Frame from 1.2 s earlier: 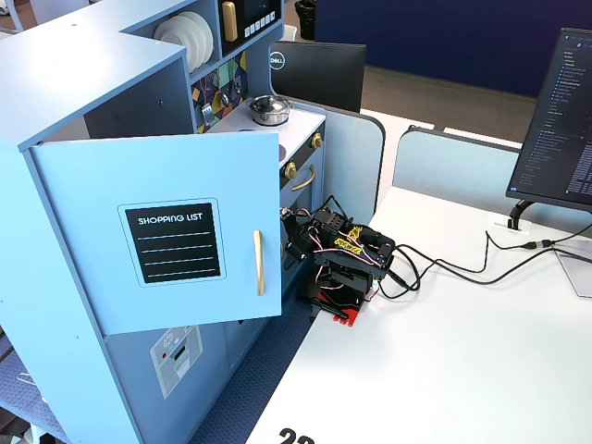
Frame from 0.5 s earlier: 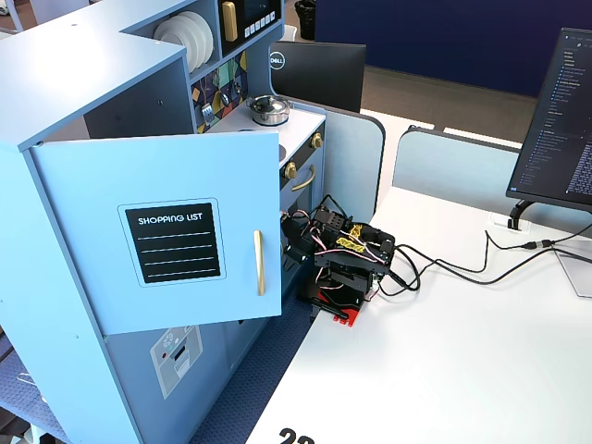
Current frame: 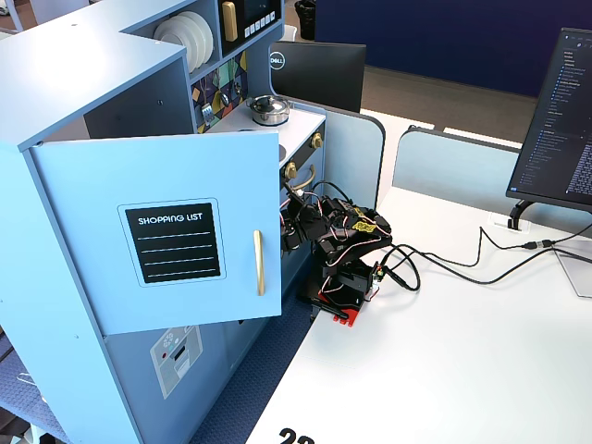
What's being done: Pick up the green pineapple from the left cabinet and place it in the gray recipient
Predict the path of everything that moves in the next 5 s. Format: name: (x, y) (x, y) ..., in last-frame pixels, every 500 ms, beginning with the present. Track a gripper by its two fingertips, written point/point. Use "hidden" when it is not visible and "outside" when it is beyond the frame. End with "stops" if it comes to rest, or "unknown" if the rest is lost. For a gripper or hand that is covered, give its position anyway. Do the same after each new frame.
green toy pineapple: hidden hidden hidden hidden hidden hidden hidden hidden (264, 155) (234, 130) (216, 134)
black robot gripper: (253, 238)/(253, 251) (242, 218)/(243, 241) (225, 221)/(231, 244) (214, 226)/(220, 249) (205, 230)/(212, 252) (197, 235)/(203, 254) (189, 241)/(194, 257) (233, 209)/(235, 223) (262, 155)/(256, 168) (238, 131)/(228, 142) (224, 136)/(211, 149)

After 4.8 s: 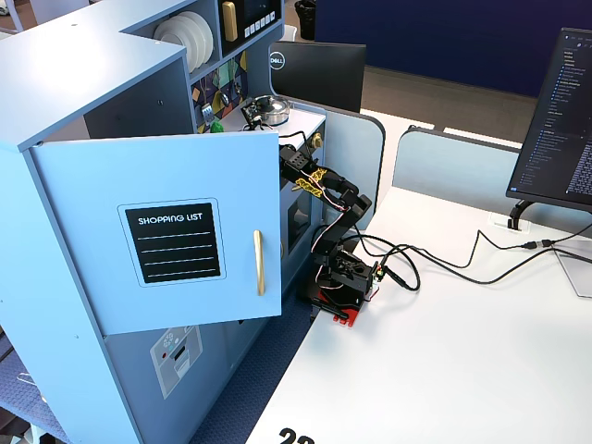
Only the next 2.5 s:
black robot gripper: (222, 136)/(212, 146) (228, 137)/(210, 153) (273, 172)/(267, 187) (270, 204)/(267, 216) (267, 237)/(267, 244) (265, 269)/(266, 273)

